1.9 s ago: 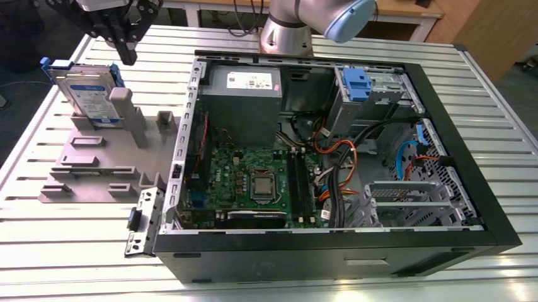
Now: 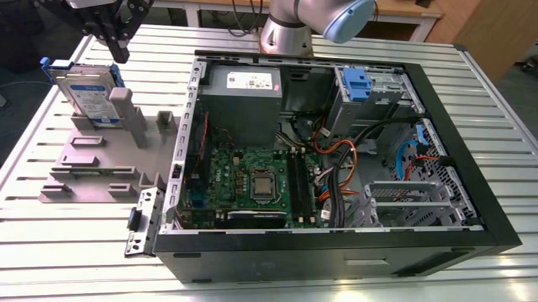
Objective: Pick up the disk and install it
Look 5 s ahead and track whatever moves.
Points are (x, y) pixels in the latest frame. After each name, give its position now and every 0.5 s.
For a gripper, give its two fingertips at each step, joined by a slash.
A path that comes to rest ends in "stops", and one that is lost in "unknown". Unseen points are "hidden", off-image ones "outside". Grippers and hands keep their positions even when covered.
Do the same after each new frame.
gripper: (125, 61)/(125, 61) (125, 61)/(124, 61) (124, 61)/(124, 61) (121, 61)/(121, 61) (117, 60)/(117, 60) (112, 60)/(112, 60) (110, 59)/(110, 59) (110, 59)/(109, 59) (109, 59)/(109, 59) (106, 59)/(106, 59) (103, 59)/(103, 59)

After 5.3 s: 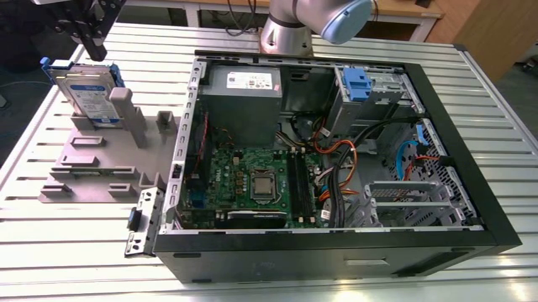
gripper: (102, 59)/(102, 59) (102, 59)/(102, 59) (102, 59)/(102, 59) (100, 59)/(100, 59) (99, 59)/(98, 59) (97, 59)/(97, 59) (96, 59)/(95, 59) (94, 59)/(94, 59) (92, 59)/(91, 59) (89, 58)/(89, 58) (86, 58)/(86, 58)

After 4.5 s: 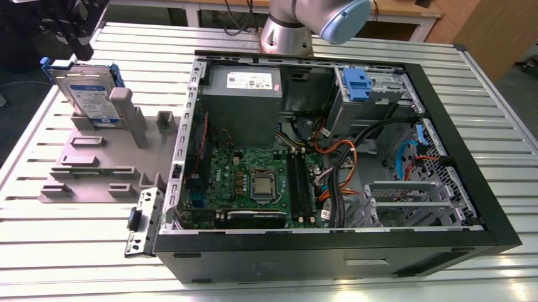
gripper: (89, 58)/(89, 58) (86, 58)/(86, 58) (85, 58)/(85, 58) (83, 58)/(83, 58) (82, 58)/(82, 58) (82, 57)/(82, 57) (81, 56)/(81, 56) (78, 55)/(77, 55) (75, 55)/(75, 55) stops

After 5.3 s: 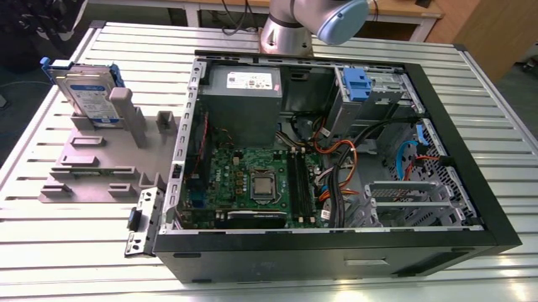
gripper: (72, 54)/(71, 54) (68, 54)/(67, 54) (64, 54)/(64, 54) (62, 54)/(61, 53) (58, 52)/(58, 52) (57, 47)/(57, 47) (56, 43)/(55, 43) (51, 43)/(51, 43) stops

